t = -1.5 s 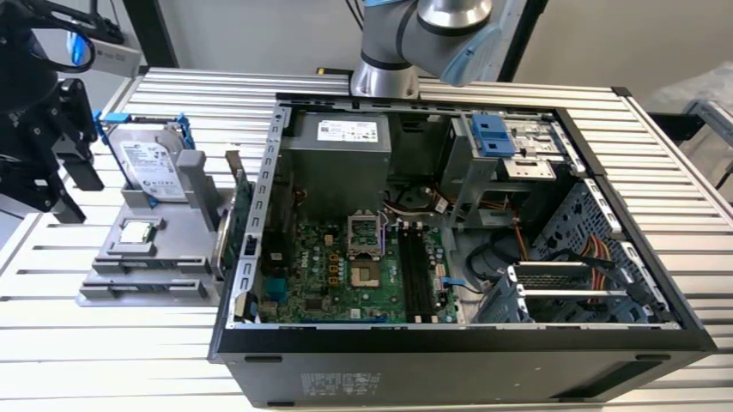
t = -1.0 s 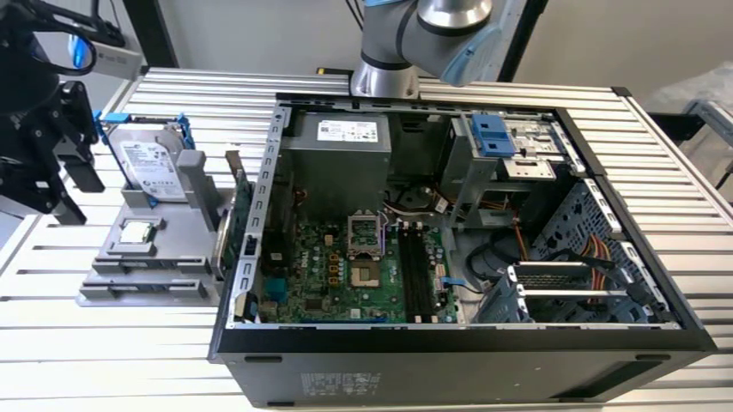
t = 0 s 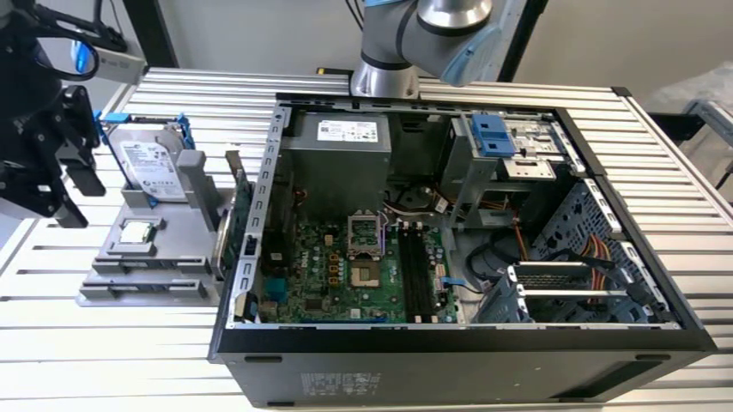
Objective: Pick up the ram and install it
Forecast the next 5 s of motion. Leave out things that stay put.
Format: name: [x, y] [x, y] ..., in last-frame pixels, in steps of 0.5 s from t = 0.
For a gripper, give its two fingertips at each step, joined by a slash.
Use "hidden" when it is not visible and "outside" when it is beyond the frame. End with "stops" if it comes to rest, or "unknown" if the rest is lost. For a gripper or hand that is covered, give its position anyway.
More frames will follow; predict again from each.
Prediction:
gripper: [100, 170]/[61, 236] [100, 172]/[62, 238] [101, 174]/[62, 240] [102, 176]/[63, 241] [103, 178]/[65, 244] [104, 181]/[67, 246] [106, 183]/[68, 248] [107, 185]/[70, 250] [108, 188]/[72, 252] stops

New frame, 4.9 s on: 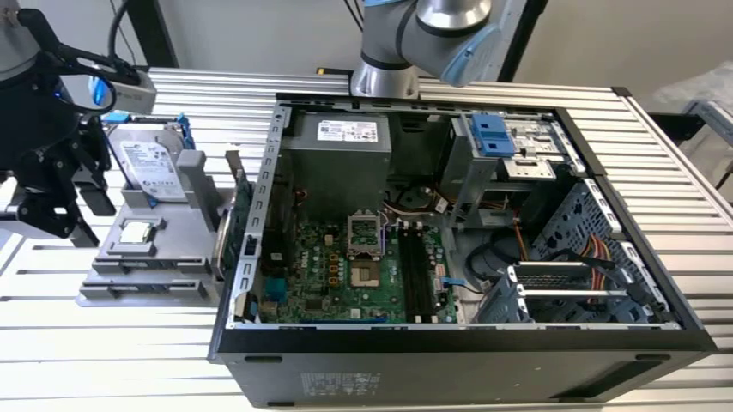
gripper: [110, 191]/[74, 256] [111, 193]/[76, 258] [113, 196]/[77, 260] [114, 198]/[79, 261] [115, 199]/[81, 263] [117, 201]/[83, 265] [119, 203]/[85, 266] [121, 205]/[89, 268] [123, 206]/[90, 269] stops

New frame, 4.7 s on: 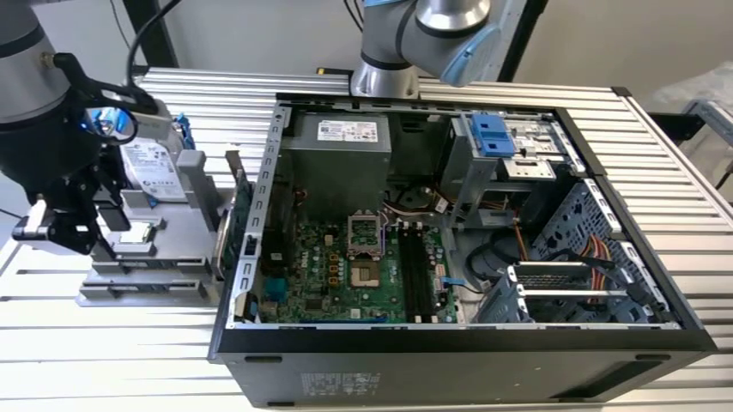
gripper: [125, 208]/[93, 270] [127, 209]/[96, 271] [129, 211]/[98, 273] [130, 214]/[99, 275] [130, 216]/[99, 277] [131, 218]/[100, 279] [132, 221]/[102, 282] [134, 223]/[103, 284] [135, 225]/[105, 285] stops

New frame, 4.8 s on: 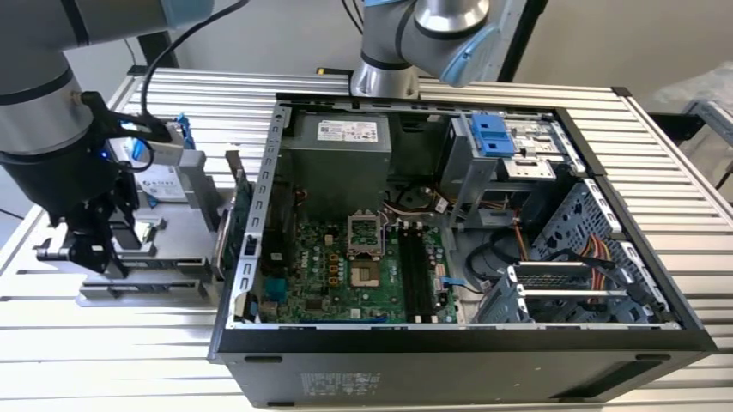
gripper: [136, 228]/[107, 288] [138, 230]/[109, 290] [139, 233]/[110, 292] [140, 235]/[112, 294] [142, 237]/[114, 297] [143, 240]/[115, 299] [145, 243]/[117, 301] [146, 244]/[119, 303] [147, 245]/[121, 303] stops

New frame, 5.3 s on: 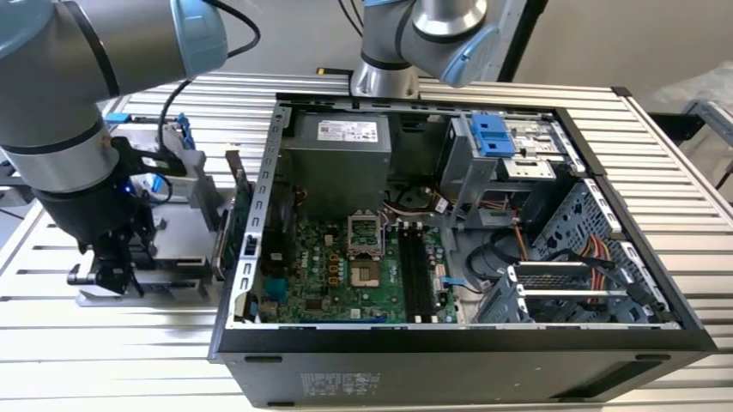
gripper: [151, 249]/[125, 307] [152, 251]/[126, 309] [152, 254]/[127, 312] [152, 256]/[127, 314] [153, 256]/[128, 314] [154, 252]/[130, 311] [154, 253]/[130, 312] [153, 256]/[130, 315] [153, 257]/[129, 316] [151, 265]/[134, 309] [146, 290]/[146, 290]

